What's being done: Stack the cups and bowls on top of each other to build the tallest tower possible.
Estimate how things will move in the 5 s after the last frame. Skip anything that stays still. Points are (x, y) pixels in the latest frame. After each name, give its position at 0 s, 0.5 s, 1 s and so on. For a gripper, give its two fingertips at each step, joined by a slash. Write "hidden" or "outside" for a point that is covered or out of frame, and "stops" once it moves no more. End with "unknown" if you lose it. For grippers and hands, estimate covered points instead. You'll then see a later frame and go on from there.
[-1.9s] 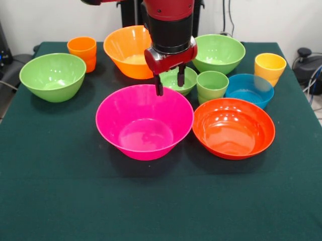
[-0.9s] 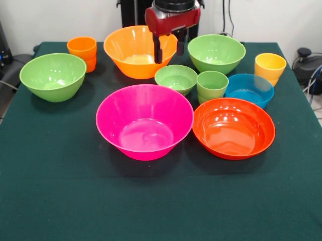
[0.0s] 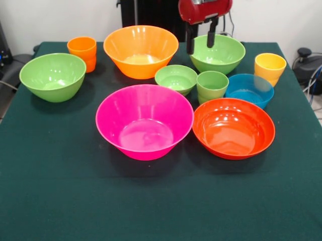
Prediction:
green cup: (212, 88) (212, 88) (212, 88) (212, 88) (212, 88) (212, 88) (212, 88) (212, 88) (212, 88) (209, 87) (201, 87)
small green bowl: (176, 80) (176, 80) (176, 80) (176, 80) (176, 80) (176, 80) (176, 80) (176, 80) (176, 80) (174, 80) (160, 76)
large orange bowl: (141, 52) (141, 52) (141, 52) (141, 52) (141, 52) (141, 52) (141, 52) (141, 52) (141, 52) (141, 52) (132, 48)
gripper: (210, 47)/(195, 52) (206, 51)/(192, 56) (205, 52)/(191, 58) (219, 55)/(207, 60) (221, 59)/(208, 65) (220, 70)/(207, 76) (220, 73)/(207, 79) (220, 73)/(207, 80) (220, 74)/(207, 81) (219, 77)/(206, 83) (212, 78)/(206, 81)

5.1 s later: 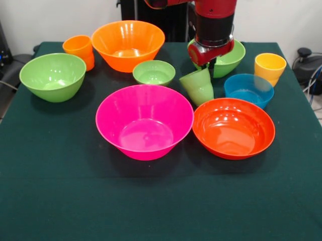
green cup: (198, 87) (197, 88) (197, 88) (206, 86) (208, 86) (204, 86) (187, 83) (173, 75) (169, 72) (163, 67) (157, 63)
large pink bowl: (145, 122) (145, 122) (145, 122) (145, 122) (145, 122) (145, 122) (145, 122) (139, 124) (137, 124) stops
gripper: (209, 80)/(208, 80) (208, 80)/(208, 80) (208, 80)/(208, 80) (215, 80)/(215, 80) (220, 80)/(220, 80) (212, 79)/(212, 79) (195, 75)/(195, 75) (183, 69)/(183, 69) (177, 65)/(177, 65) (173, 61)/(173, 61) (167, 57)/(167, 57)

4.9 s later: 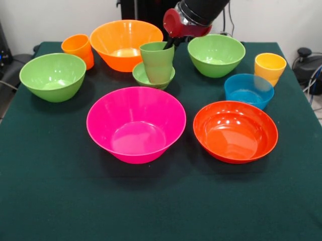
green cup: (157, 63) (156, 63) (158, 72) (160, 81) (158, 91) (155, 99) (153, 105) (149, 106) (145, 103) (147, 110) (147, 117)
gripper: (168, 57)/(168, 57) (166, 57)/(166, 57) (169, 62)/(169, 62) (170, 73)/(170, 73) (169, 83)/(169, 83) (165, 91)/(165, 91) (164, 98)/(164, 98) (161, 100)/(161, 100) (156, 97)/(156, 97) (158, 104)/(158, 104) (160, 113)/(160, 113)

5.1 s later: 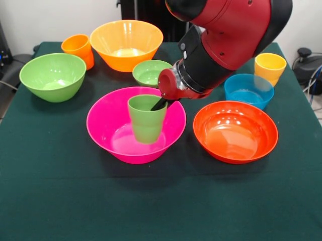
green cup: (147, 118) (145, 113) (145, 114) (145, 115) (145, 118) (144, 120) (144, 119) (144, 118) (144, 118) (145, 126) (146, 130)
gripper: (158, 112)/(158, 112) (156, 107)/(156, 107) (157, 108)/(157, 108) (156, 109)/(156, 109) (156, 113)/(156, 113) (155, 114)/(155, 114) (154, 111)/(154, 111) (154, 112)/(154, 112) (154, 112)/(154, 112) (157, 112)/(152, 113) (161, 111)/(147, 114)

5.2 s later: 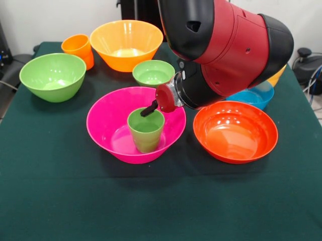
gripper: (161, 111)/(147, 114) (161, 110)/(147, 114) (159, 102)/(144, 105) (162, 89)/(146, 91) (187, 101)/(170, 105) (208, 83)/(192, 88) (220, 58)/(203, 63) (217, 49)/(202, 54) (222, 53)/(208, 59) (225, 51)/(211, 57) (226, 53)/(213, 60)

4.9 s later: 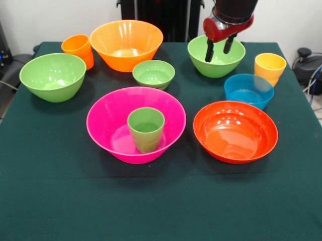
gripper: (226, 53)/(213, 60) (225, 48)/(212, 55) (222, 45)/(210, 52) (220, 52)/(209, 59) (222, 54)/(210, 61) (227, 59)/(215, 66) (226, 59)/(214, 65) (204, 57)/(190, 60) (168, 53)/(152, 52) (154, 55)/(137, 53) (153, 57)/(136, 54)

